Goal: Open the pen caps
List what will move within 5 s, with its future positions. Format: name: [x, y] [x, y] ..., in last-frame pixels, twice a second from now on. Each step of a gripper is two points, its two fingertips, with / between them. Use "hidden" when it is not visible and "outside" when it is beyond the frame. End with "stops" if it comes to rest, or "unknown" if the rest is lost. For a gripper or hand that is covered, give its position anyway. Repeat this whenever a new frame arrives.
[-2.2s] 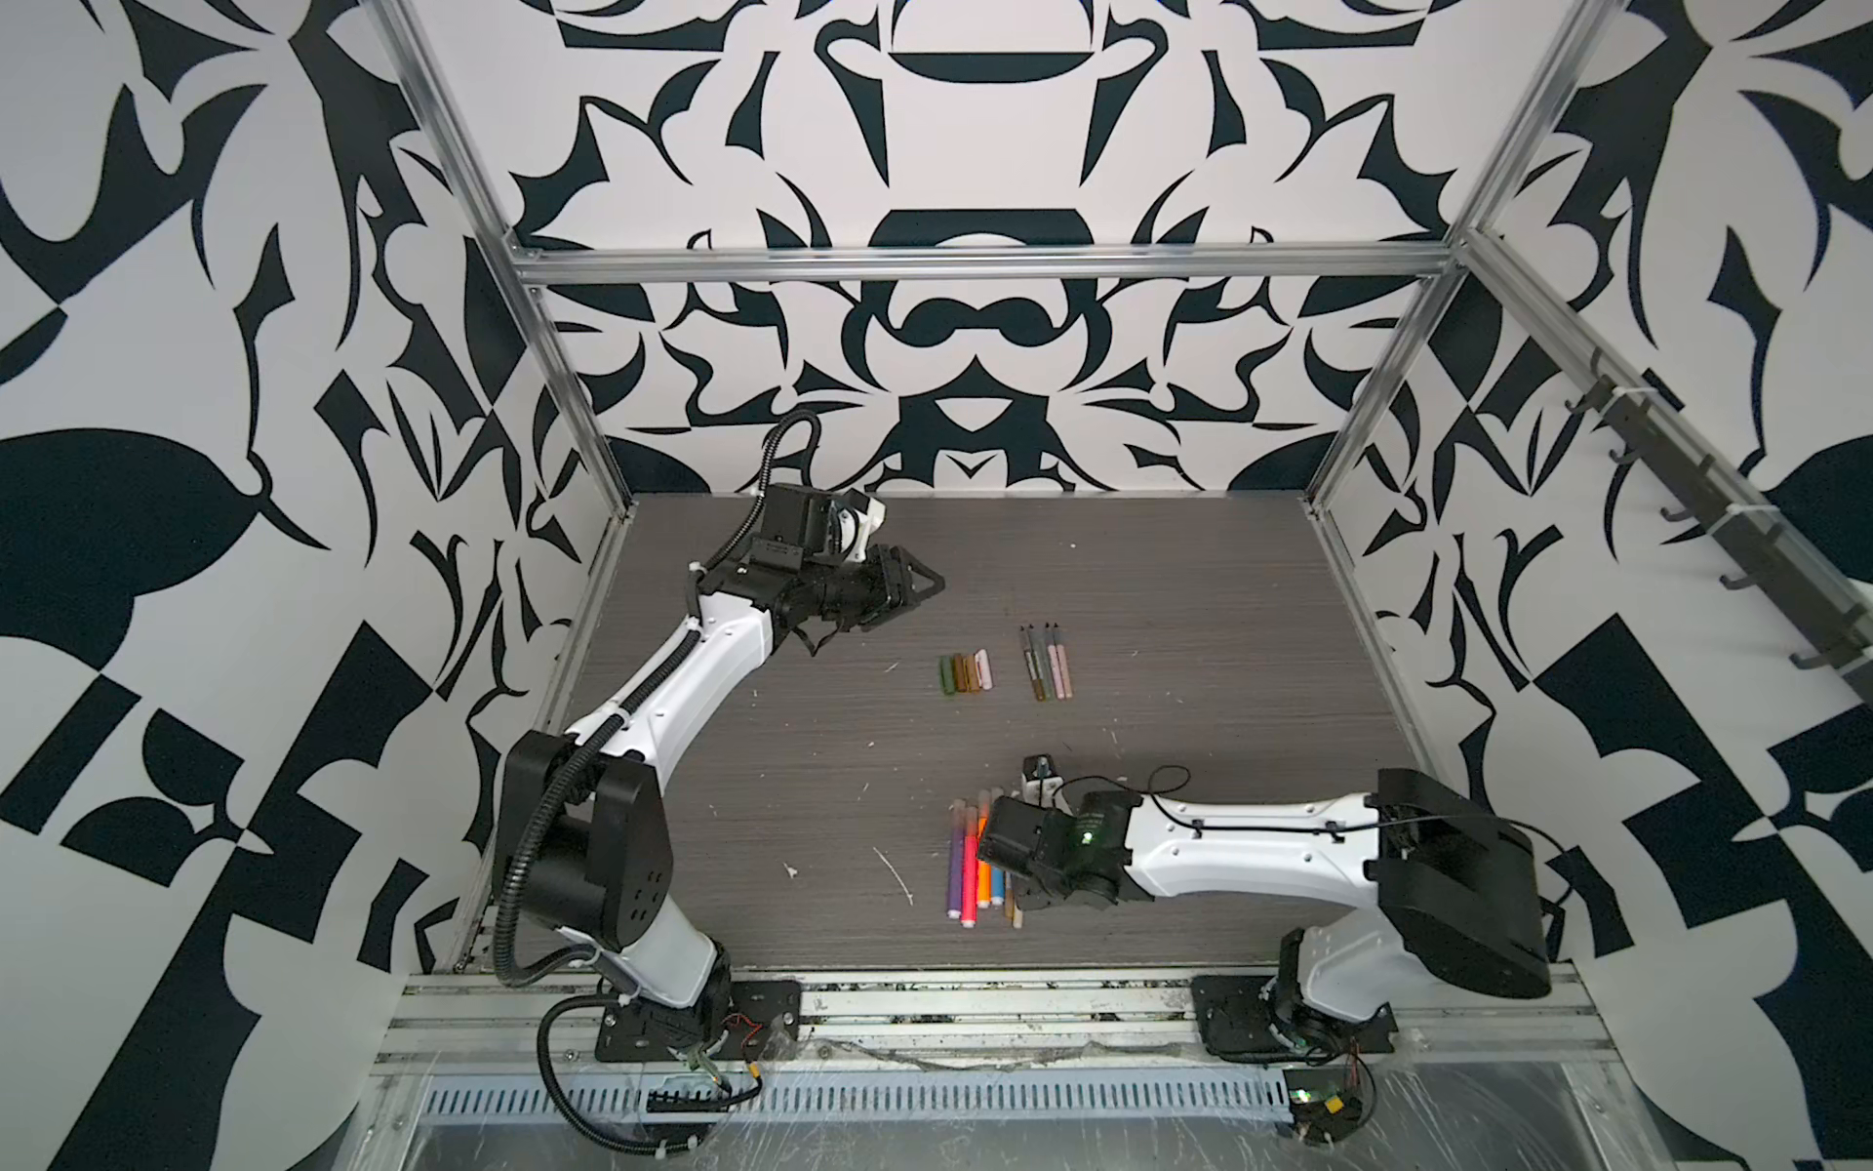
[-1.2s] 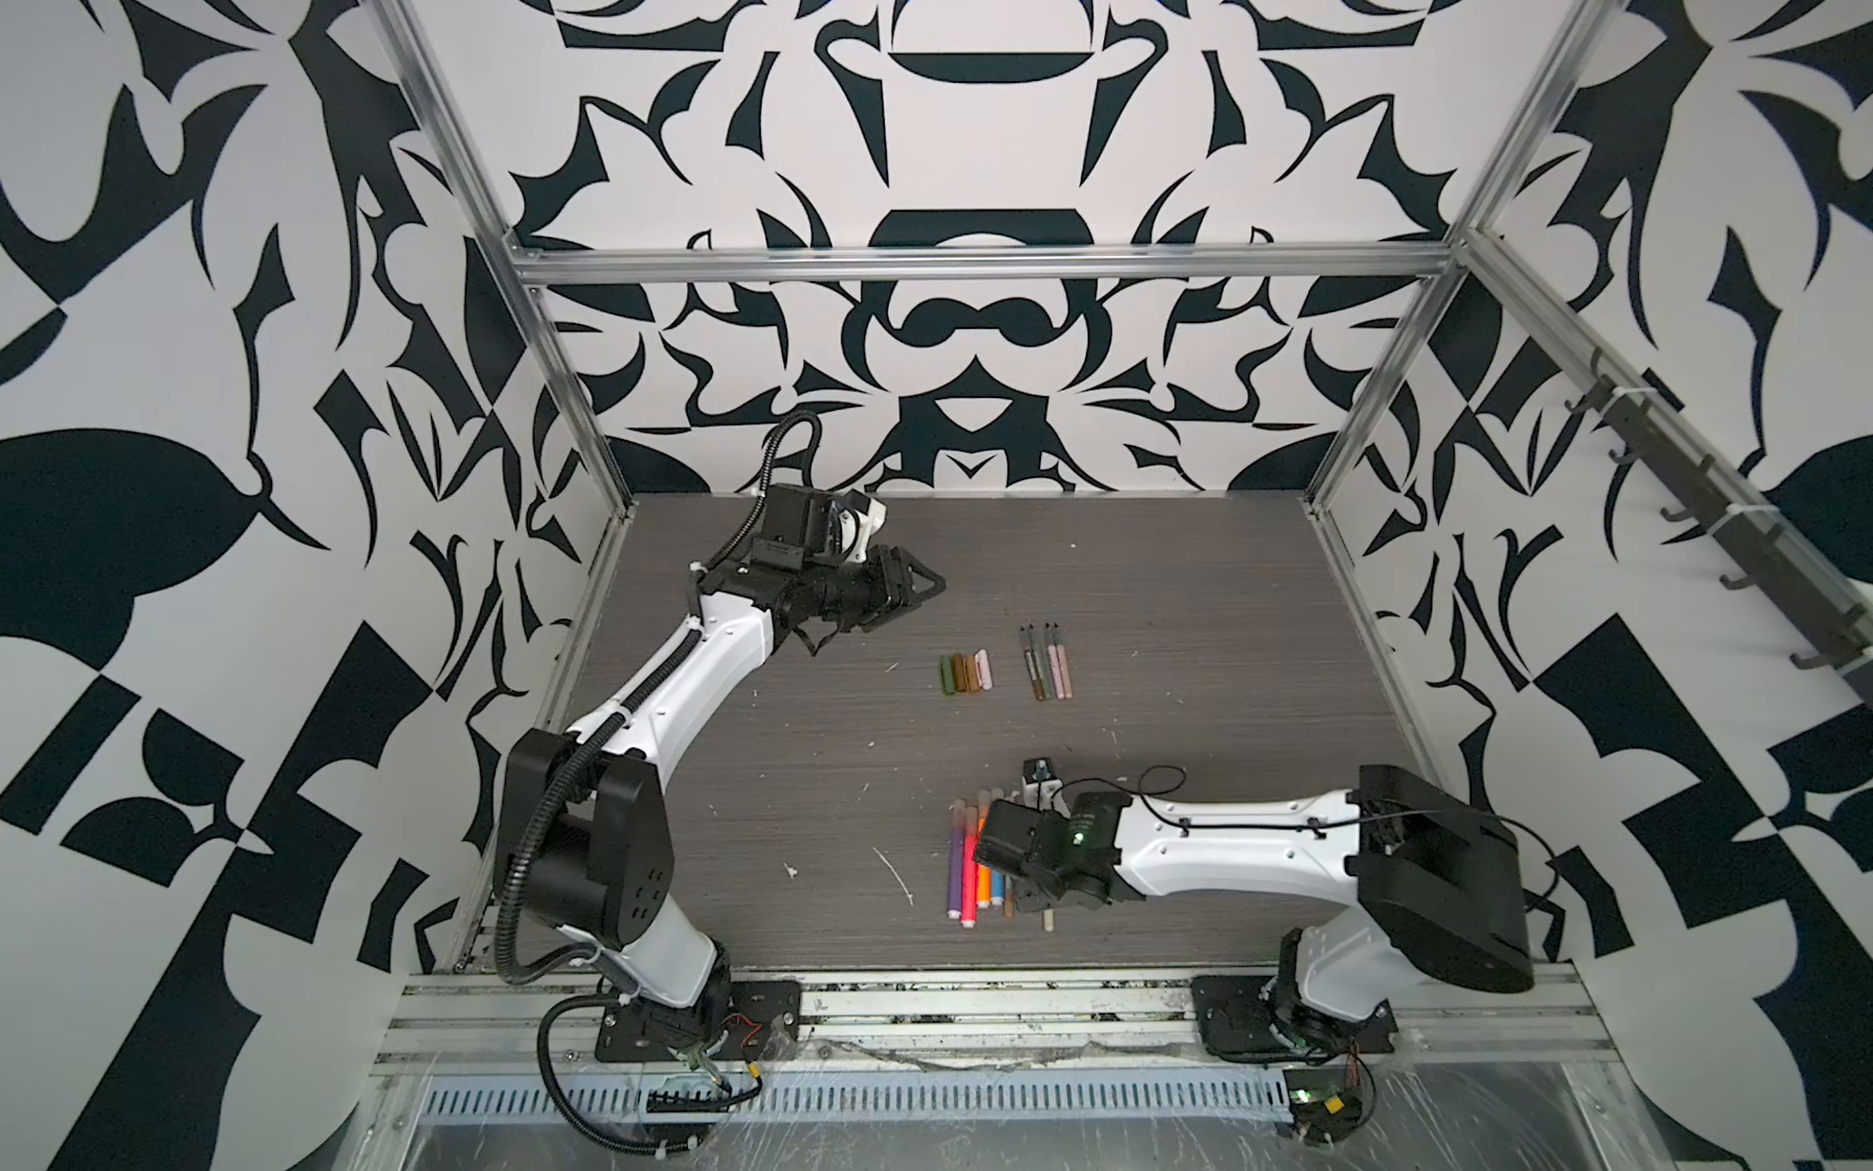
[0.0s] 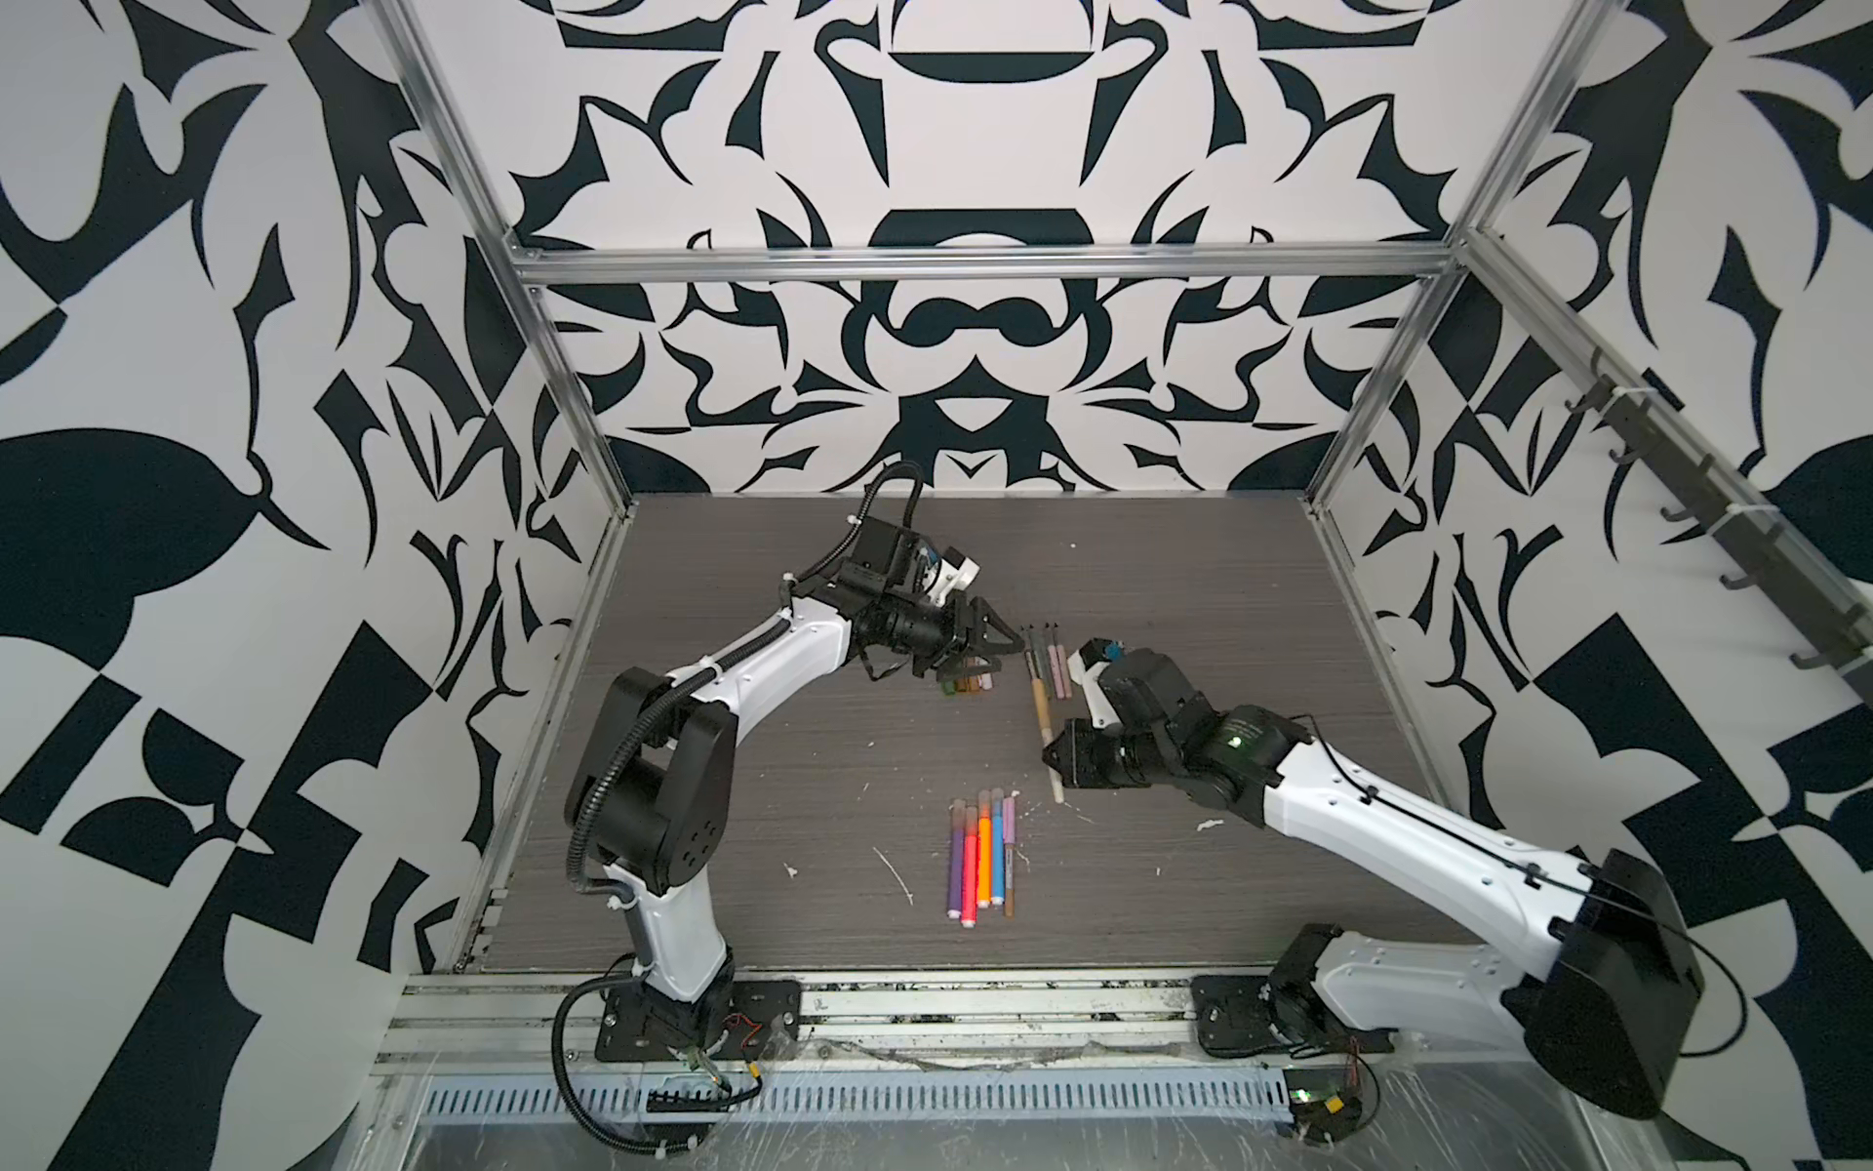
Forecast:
beige pen body: [1051, 752] [1034, 719] [1029, 713] [1026, 715] [1023, 717] [1038, 752] [1078, 814] [1109, 791] [1129, 801] stops
tan pen cap: [1039, 703] [1028, 683] [1023, 677] [1020, 680] [1017, 682] [983, 661] [921, 623] [926, 650] [922, 675] stops
robot's left gripper: [1000, 663]/[1022, 646] [1019, 673]/[1035, 659] [1020, 673]/[1035, 661] [1025, 669]/[1030, 664] [1025, 669]/[1030, 665] [1017, 675]/[1022, 672] [926, 617]/[932, 613] [924, 653]/[931, 649] [923, 674]/[929, 670] stops
robot's right gripper: [1046, 756]/[1051, 756] [1025, 712]/[1029, 713] [1019, 704]/[1024, 704] [1018, 710]/[1023, 711] [1013, 711]/[1027, 714] [1015, 728]/[1018, 729] [1078, 811]/[1082, 812] [1103, 799]/[1107, 800] [1125, 815]/[1129, 816] stops

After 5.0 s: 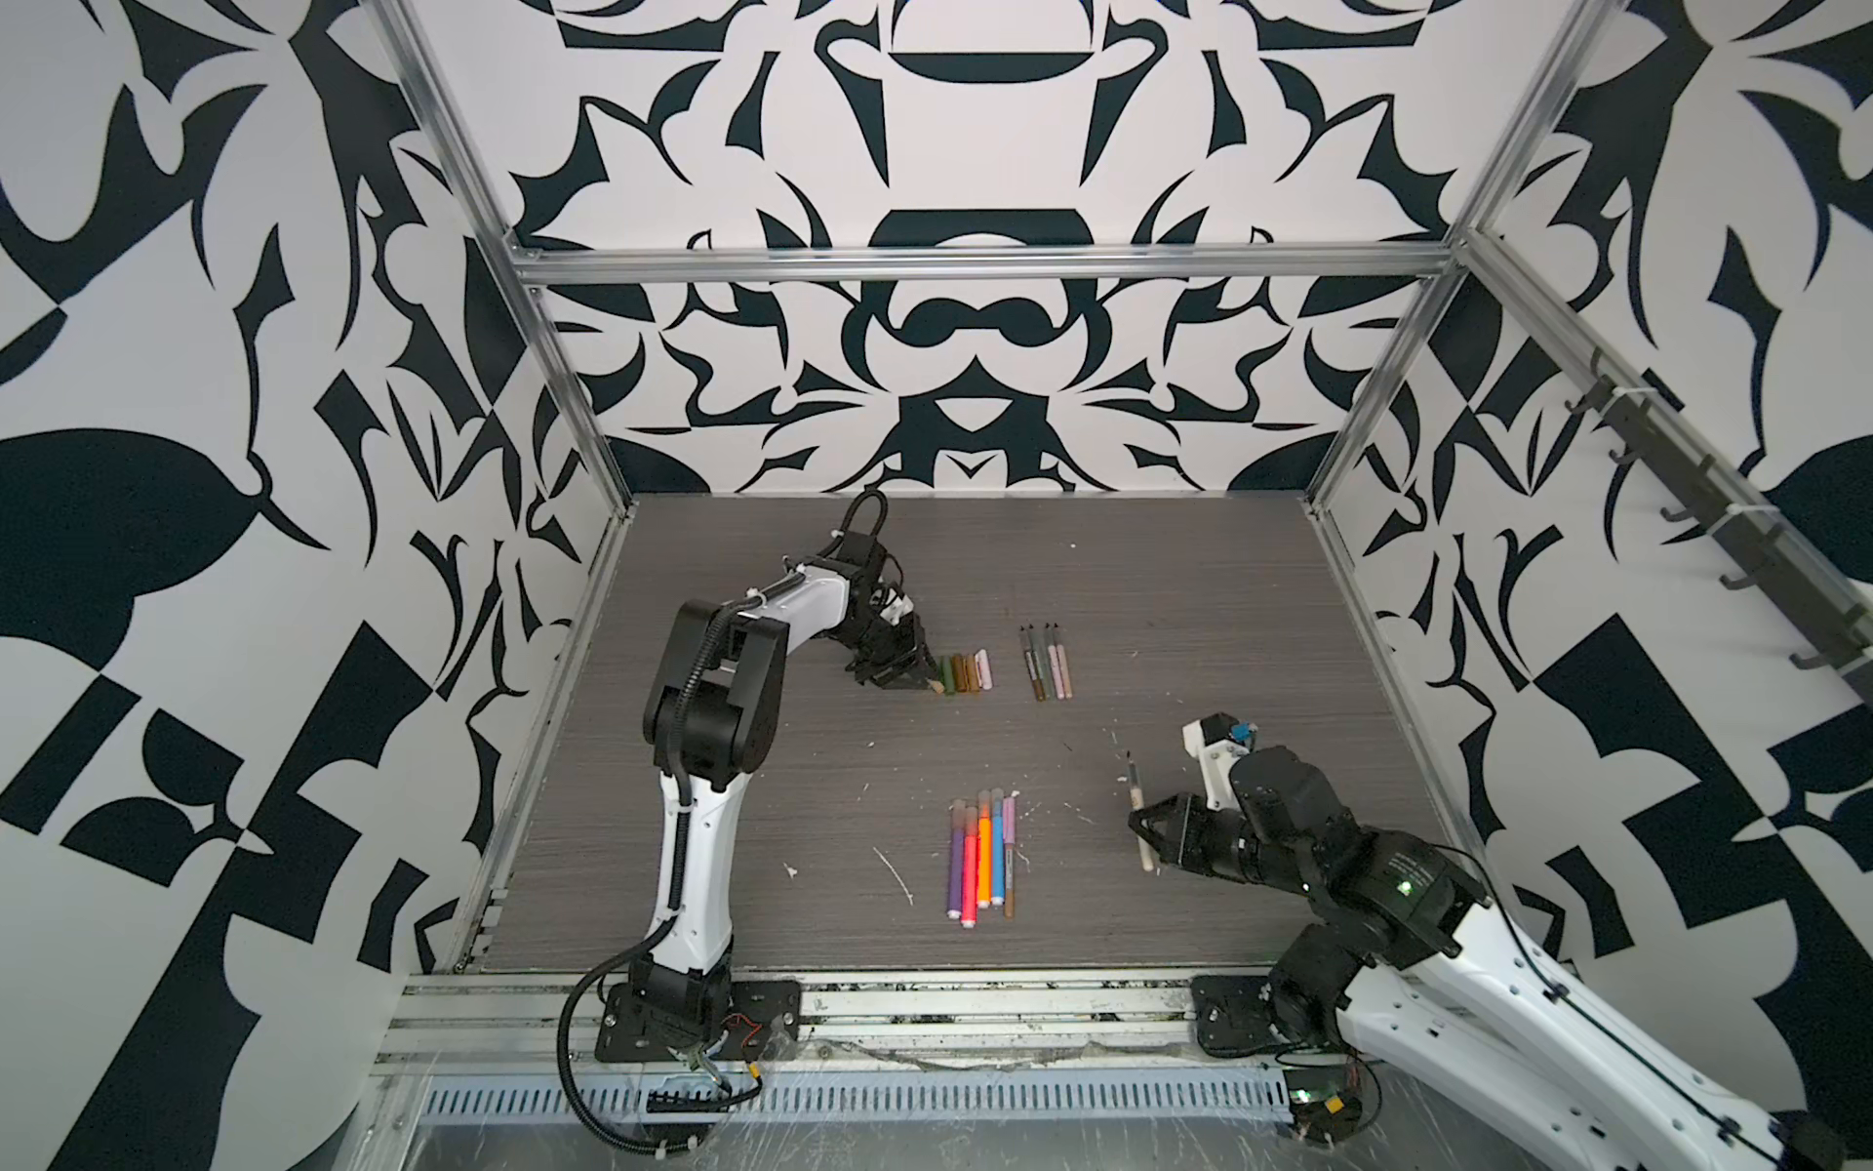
beige pen body: [1138, 811] [1138, 811] [1142, 813] [1146, 816] [1150, 817] [1150, 817] [1144, 805] [1118, 673] [1095, 673] [1086, 665] [1080, 663]
robot's left gripper: [928, 685]/[942, 677] [927, 684]/[941, 677] [930, 668]/[945, 661] [921, 673]/[937, 665] [922, 681]/[940, 672] [928, 682]/[945, 672] [921, 671]/[940, 663] [909, 603]/[926, 594] [898, 593]/[913, 580] stops
robot's right gripper: [1131, 821]/[1135, 822] [1131, 821]/[1135, 822] [1133, 824]/[1137, 825] [1136, 824]/[1140, 825] [1143, 826]/[1147, 827] [1143, 826]/[1147, 827] [1138, 809]/[1143, 809] [1109, 675]/[1113, 677] [1086, 675]/[1089, 676] [1076, 666]/[1079, 667] [1064, 655]/[1083, 661]

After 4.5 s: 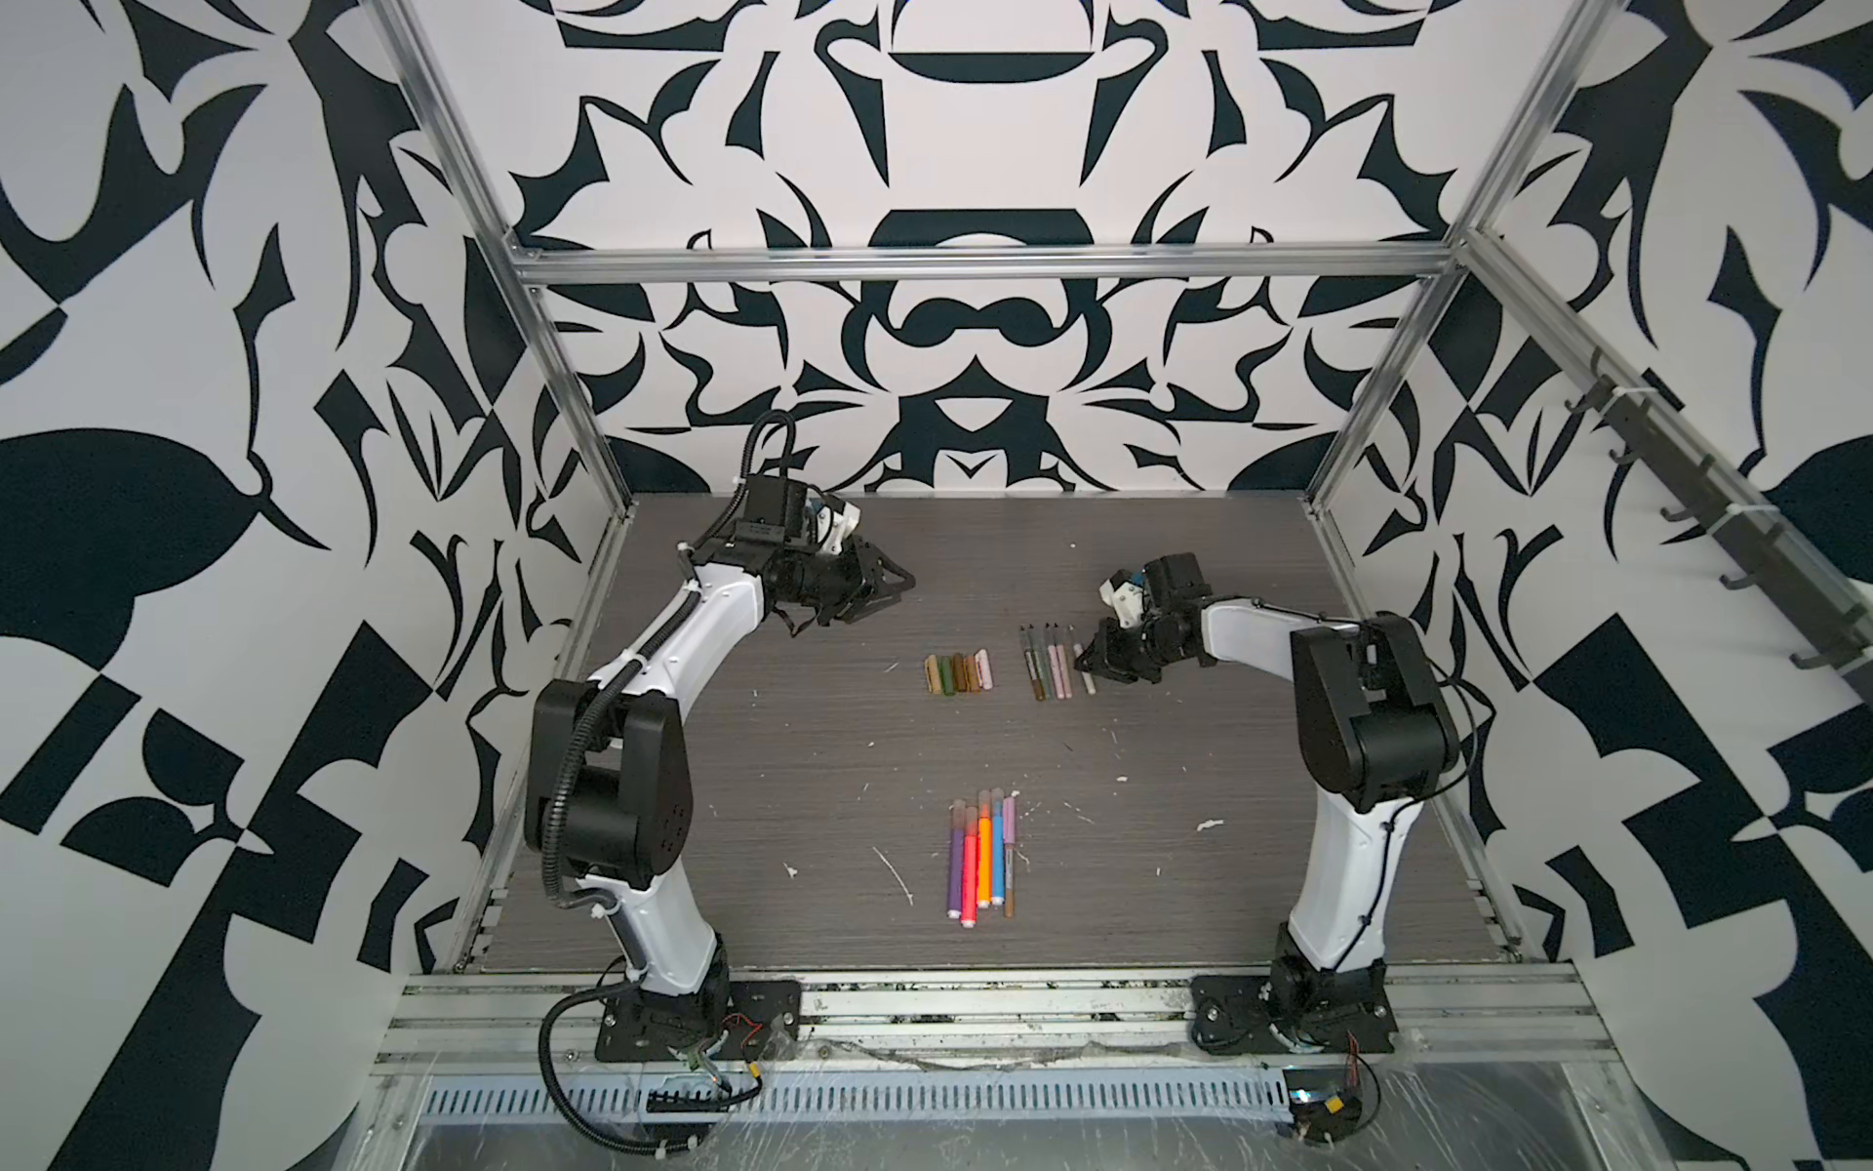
robot's right gripper: [1076, 666]/[1079, 667] [1064, 655]/[1083, 661] [1060, 653]/[1083, 661] [1057, 654]/[1080, 662] [1050, 657]/[1072, 665] [1047, 659]/[1069, 667] [1046, 659]/[1069, 667] [1076, 684]/[1105, 691] [1063, 807]/[1084, 805] [1007, 865]/[1025, 862] [1014, 871]/[1027, 869]

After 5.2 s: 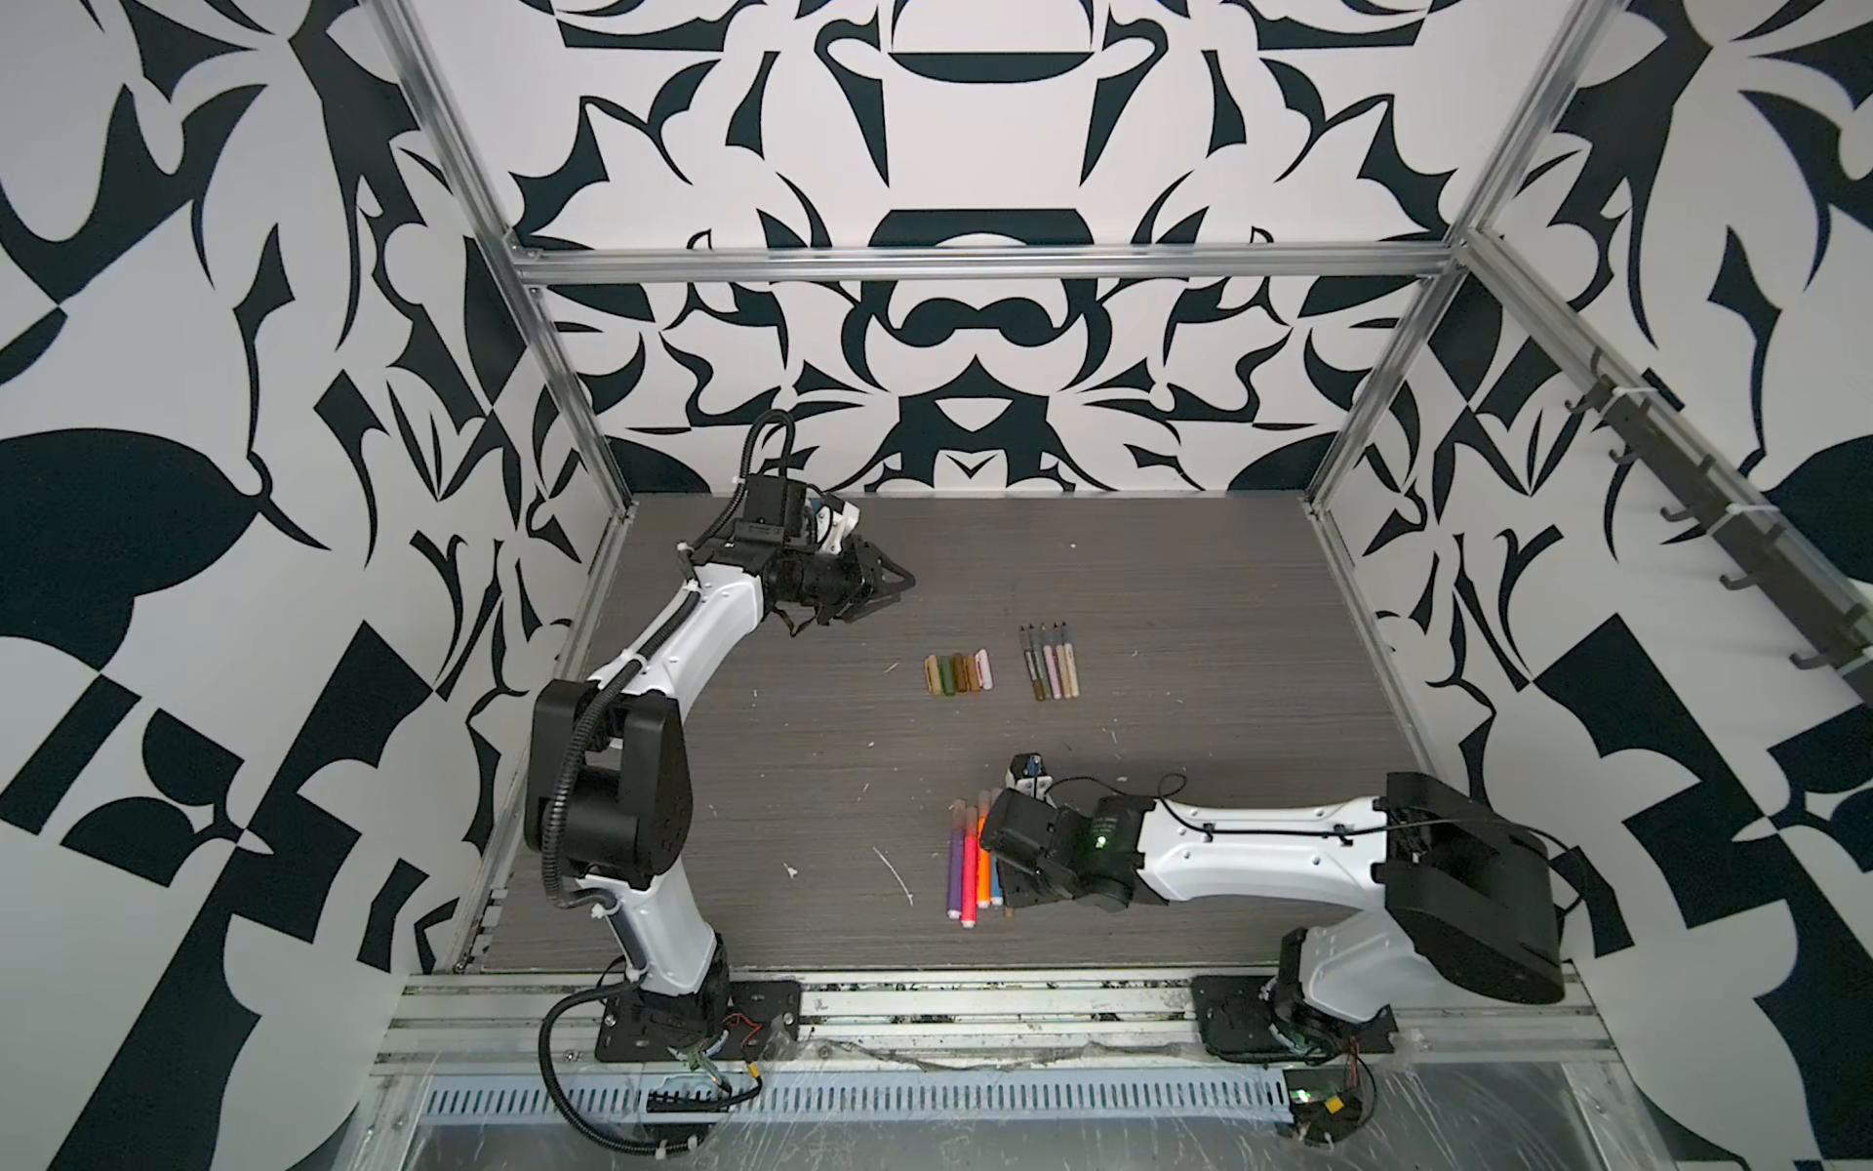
orange-brown pen body: hidden hidden hidden hidden hidden [1071, 779] [1073, 775] [1081, 771] [1085, 762] [1087, 752] [1089, 744]
pink pen cap: hidden hidden hidden [1033, 820] [1045, 820] [1052, 761] [1055, 725] [1061, 720] [1067, 714] [1072, 706] [1078, 700]
robot's left gripper: [899, 594]/[913, 581] [899, 594]/[913, 581] [899, 594]/[913, 581] [899, 594]/[913, 581] [896, 595]/[910, 582] [961, 613]/[986, 607] [1038, 669]/[1064, 661] [1055, 682]/[1079, 672] [1061, 685]/[1082, 675] [1072, 688]/[1088, 681] [1077, 695]/[1093, 688]
robot's right gripper: [1011, 871]/[1025, 869] [1009, 873]/[1023, 871] [1031, 866]/[1044, 865] [1045, 888]/[1060, 886] [1066, 911]/[1066, 911] [1088, 849]/[1091, 849] [1079, 838]/[1081, 837] [1098, 825]/[1100, 824] [1094, 818]/[1096, 817] [1098, 791]/[1100, 791] [1096, 787]/[1098, 786]

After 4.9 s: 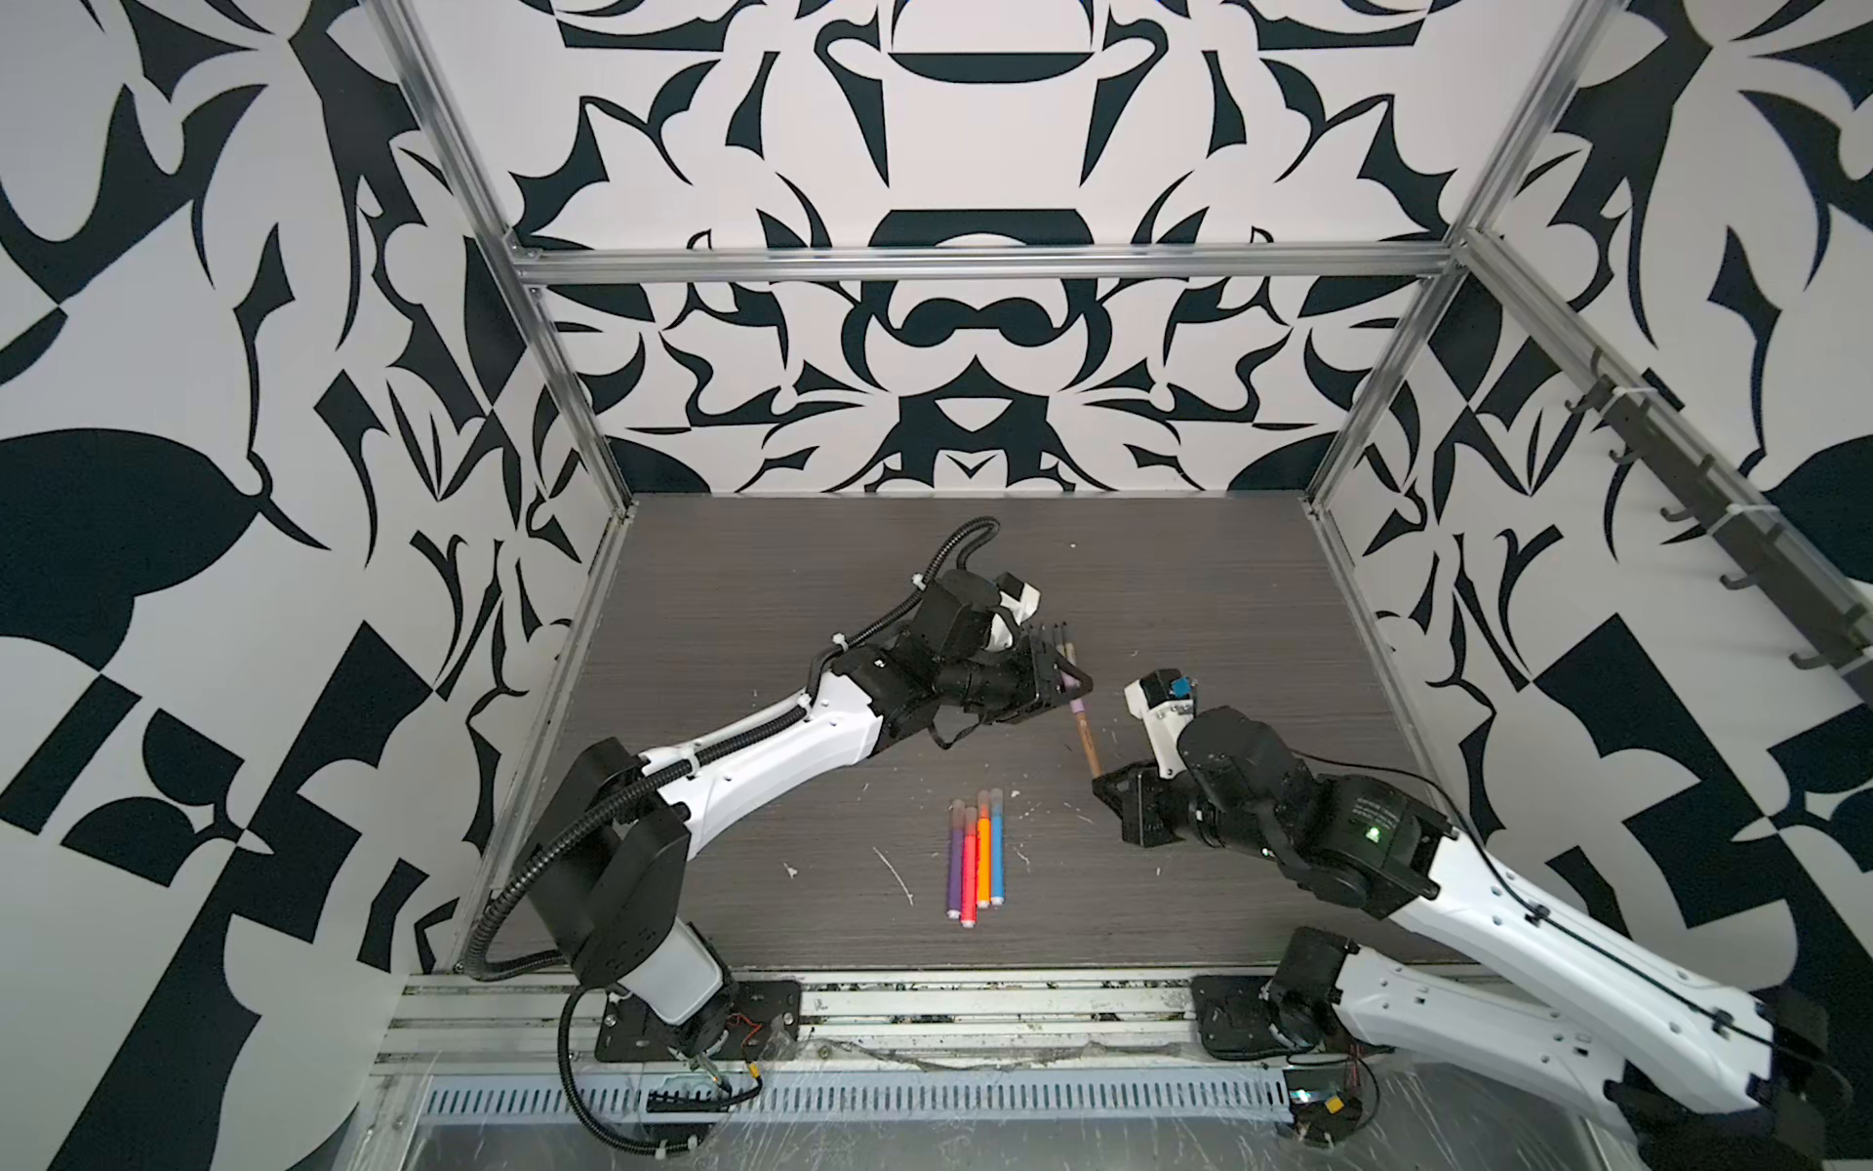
orange-brown pen body: [1089, 744] [1092, 744] [1095, 740] [1095, 747] [1091, 782] [1102, 727] [1099, 659] [1090, 659] stops
pink pen cap: [1077, 700] [1083, 700] [1089, 703] [1089, 703] [1028, 598] [938, 620] [901, 658] [901, 667] stops
robot's left gripper: [1077, 694]/[1093, 687] [1087, 694]/[1093, 691] [1093, 701]/[1099, 699] [1093, 694]/[1098, 692] [1020, 514]/[1025, 511] [903, 639]/[908, 635] [899, 662]/[904, 658] stops
robot's right gripper: [1096, 786]/[1098, 786] [1089, 788]/[1103, 786] [1087, 750]/[1103, 751] [1085, 749]/[1089, 750] [1088, 834]/[1092, 835] [1114, 706]/[1118, 707] [1092, 662]/[1095, 663] [1090, 659]/[1093, 660] stops

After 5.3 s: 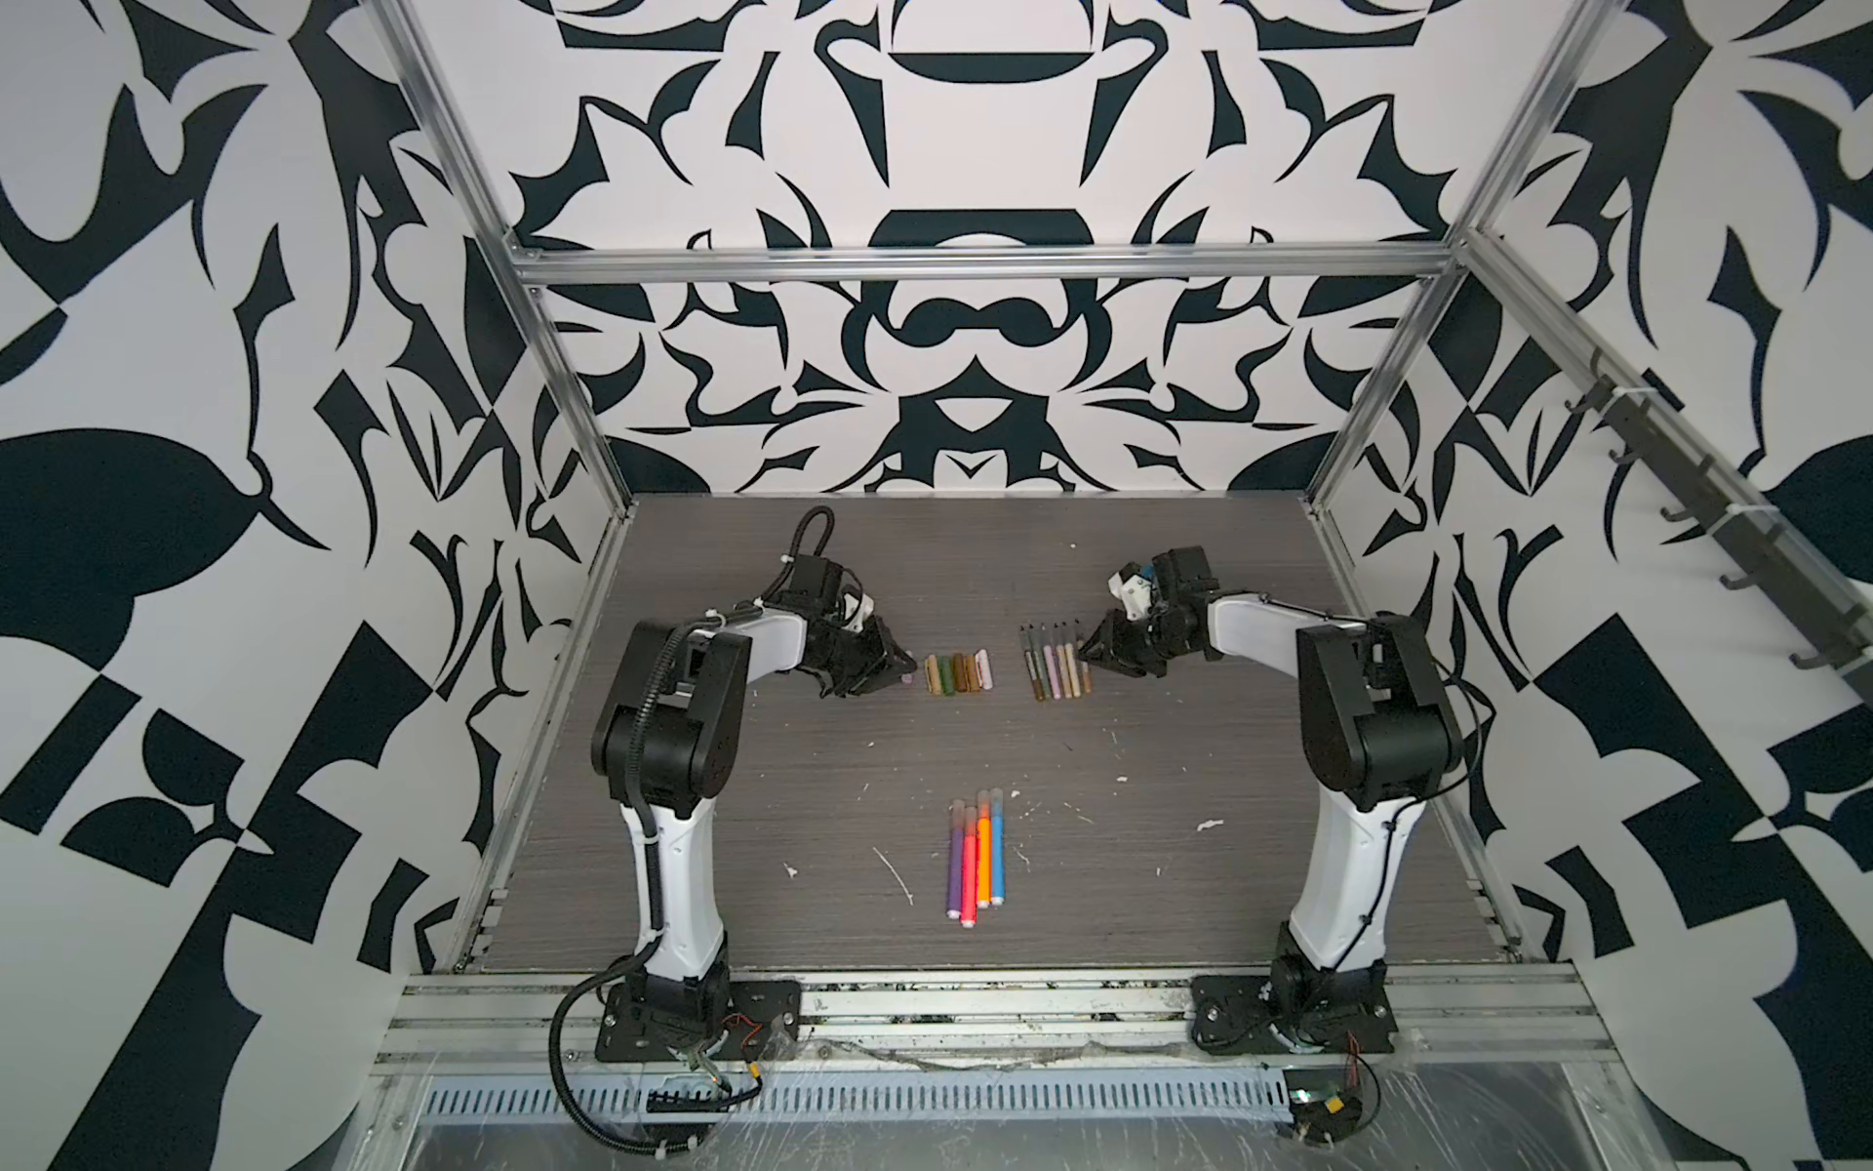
robot's right gripper: [1078, 655]/[1088, 659] [1078, 655]/[1088, 659] [1075, 655]/[1086, 659] [1071, 660]/[1082, 665] [1070, 660]/[1081, 666] [1066, 662]/[1077, 667] [1057, 652]/[1082, 664] [1085, 667]/[1116, 678] [996, 857]/[1013, 851] [999, 887]/[1018, 881] [996, 877]/[1015, 871]

